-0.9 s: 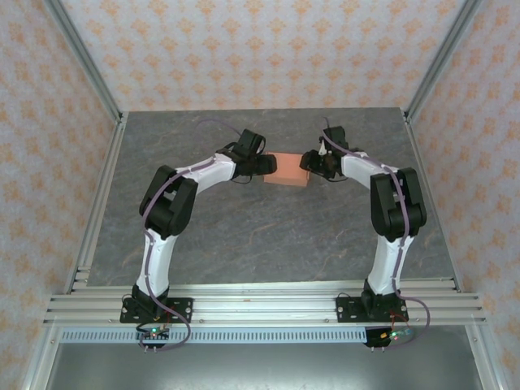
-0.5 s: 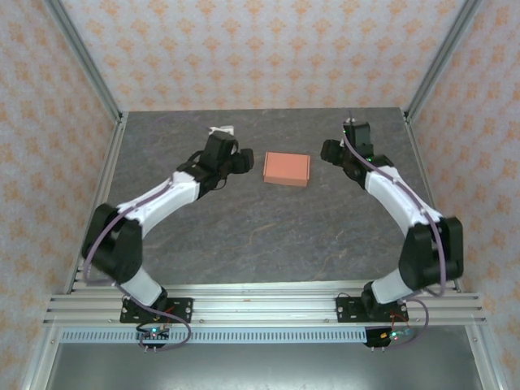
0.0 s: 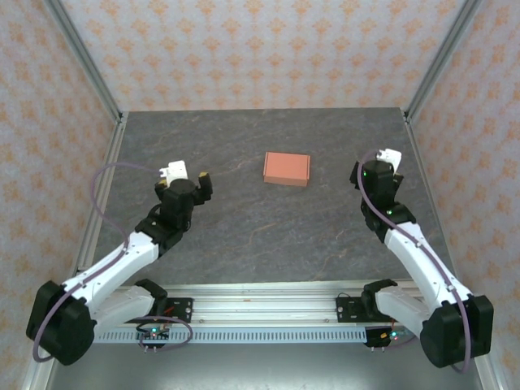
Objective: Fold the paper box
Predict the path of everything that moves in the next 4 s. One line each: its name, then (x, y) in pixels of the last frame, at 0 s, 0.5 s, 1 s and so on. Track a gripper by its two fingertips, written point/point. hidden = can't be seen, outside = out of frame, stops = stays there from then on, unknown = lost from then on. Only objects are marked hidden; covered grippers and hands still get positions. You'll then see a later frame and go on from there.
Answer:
robot's left gripper: (171, 180)/(201, 175) (134, 193)/(166, 183) (139, 196)/(168, 188) (157, 184)/(185, 182) stops
robot's right gripper: (365, 165)/(389, 172) (370, 181)/(399, 193) (359, 185)/(388, 194) (346, 181)/(375, 185) (355, 179)/(383, 186) stops

